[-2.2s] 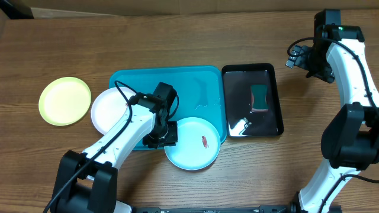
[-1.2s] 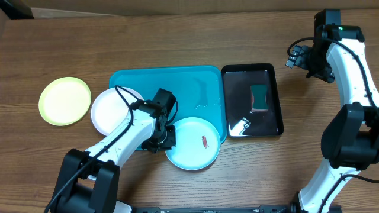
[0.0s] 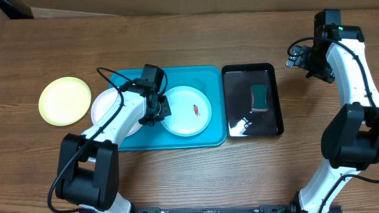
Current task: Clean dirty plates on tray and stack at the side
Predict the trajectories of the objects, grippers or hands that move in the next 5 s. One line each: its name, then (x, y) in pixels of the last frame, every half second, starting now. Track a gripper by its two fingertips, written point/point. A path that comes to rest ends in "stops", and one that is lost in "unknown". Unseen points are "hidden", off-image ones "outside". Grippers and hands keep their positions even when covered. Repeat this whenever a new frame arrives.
robot's left gripper: (158, 116)/(158, 116) (155, 118)/(164, 116) (151, 119)/(168, 113) (154, 120)/(166, 116) (155, 119)/(166, 116) (155, 119)/(166, 116) (156, 119)/(166, 116) (157, 119)/(165, 116) (160, 118)/(164, 117) (157, 118)/(163, 116) (158, 114)/(162, 113)
robot's right gripper: (292, 71)/(321, 80) (292, 71)/(321, 80) (292, 71)/(321, 80) (284, 75)/(310, 84) (283, 79)/(306, 84) (252, 92)/(271, 93) (252, 105)/(267, 104) (258, 107)/(259, 107) (256, 99)/(257, 99) stops

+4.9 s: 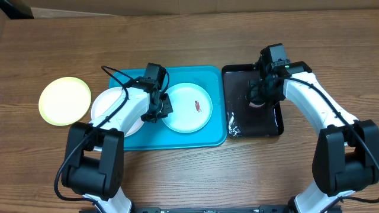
green sponge: (256, 94) (255, 95) (246, 99) (248, 99) (236, 82) (217, 83) (197, 98) (198, 101) (197, 103) (197, 104) (226, 90)
robot's right gripper: (256, 100)/(258, 100) (257, 101)/(257, 101) (247, 105)/(247, 105) (250, 103)/(251, 103) (247, 87)/(248, 87) (200, 91)/(200, 90) (204, 102)/(204, 102) (208, 105)/(209, 105) (202, 110)/(202, 110) (188, 117)/(188, 117) (212, 95)/(212, 95)

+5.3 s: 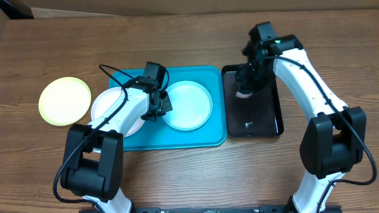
light blue plate: (187, 105) (187, 105) (187, 105) (186, 105) (191, 93) (199, 73) (228, 69) (249, 67) (250, 67) (250, 72) (219, 78)
green sponge: (244, 82) (252, 94) (253, 96) (253, 96) (253, 96) (253, 96) (253, 96) hidden hidden hidden (253, 96)
robot's left gripper: (159, 111)/(159, 111) (156, 112)/(162, 110) (155, 113)/(163, 110) (159, 112)/(159, 112) (162, 102)/(162, 102) (171, 75)/(171, 75) (203, 66)/(203, 66) (226, 67)/(226, 67) (233, 68)/(233, 68) (233, 71)/(233, 71) (193, 78)/(193, 78)
robot's right gripper: (244, 91)/(244, 91) (243, 100)/(265, 99) (272, 74)/(297, 78) (287, 74)/(315, 81) stops

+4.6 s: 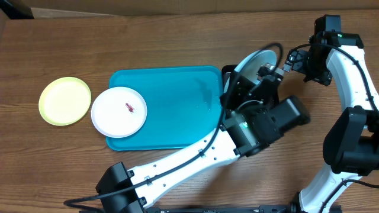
light blue plate: (250, 73) (211, 79) (115, 72) (79, 87) (72, 93) (65, 100) stops
pale pink plate: (119, 112) (119, 112) (119, 112) (119, 112) (119, 112) (119, 112) (119, 112) (119, 112) (123, 111) (127, 109) (141, 108)
robot's left gripper: (231, 74)/(231, 74) (179, 77)/(179, 77) (88, 89)/(88, 89) (24, 120)/(24, 120) (34, 118)/(34, 118) (40, 121)/(51, 101) (79, 116)/(89, 108) (83, 124)/(93, 118) (90, 124)/(93, 122) (95, 124)/(96, 124) (126, 123)/(127, 123)

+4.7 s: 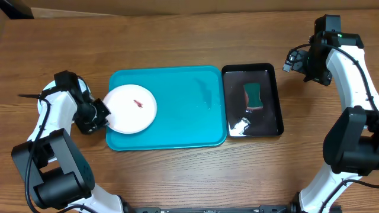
pale pink plate: (129, 109) (149, 108) (168, 106) (175, 107) (174, 107) (174, 107) (175, 107) (174, 108) stops
robot's left gripper: (107, 124)/(107, 124) (139, 119)/(139, 119) (151, 117)/(151, 116) (145, 116)/(149, 114) (143, 116)/(147, 114) (144, 114)/(148, 113) (147, 116)/(150, 115) (148, 116)/(149, 116) (146, 119)/(146, 119) stops
robot's right gripper: (287, 74)/(315, 81) (287, 73)/(315, 81) (287, 74)/(315, 81) (287, 74)/(315, 81) (287, 73)/(315, 81) (287, 74)/(315, 81) (268, 75)/(291, 83) (221, 93)/(245, 91) (230, 93)/(253, 88) (246, 98)/(263, 95) (246, 100)/(262, 98)

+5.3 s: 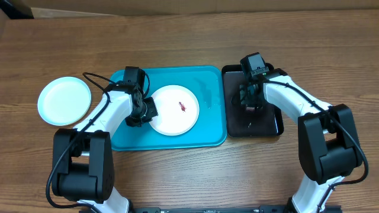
green sponge: (251, 97) (250, 98) (251, 98) (256, 85) (254, 91) (252, 96) (248, 94) (242, 80) (201, 86) hidden hidden
robot's right gripper: (248, 103)/(259, 101) (245, 105)/(259, 103) (254, 104)/(254, 104) (258, 88)/(258, 88) (258, 91)/(258, 91) (255, 94)/(256, 94) (252, 112)/(252, 112) (241, 85)/(241, 85) (194, 96)/(195, 96) (190, 101)/(190, 101) (191, 106)/(191, 105)

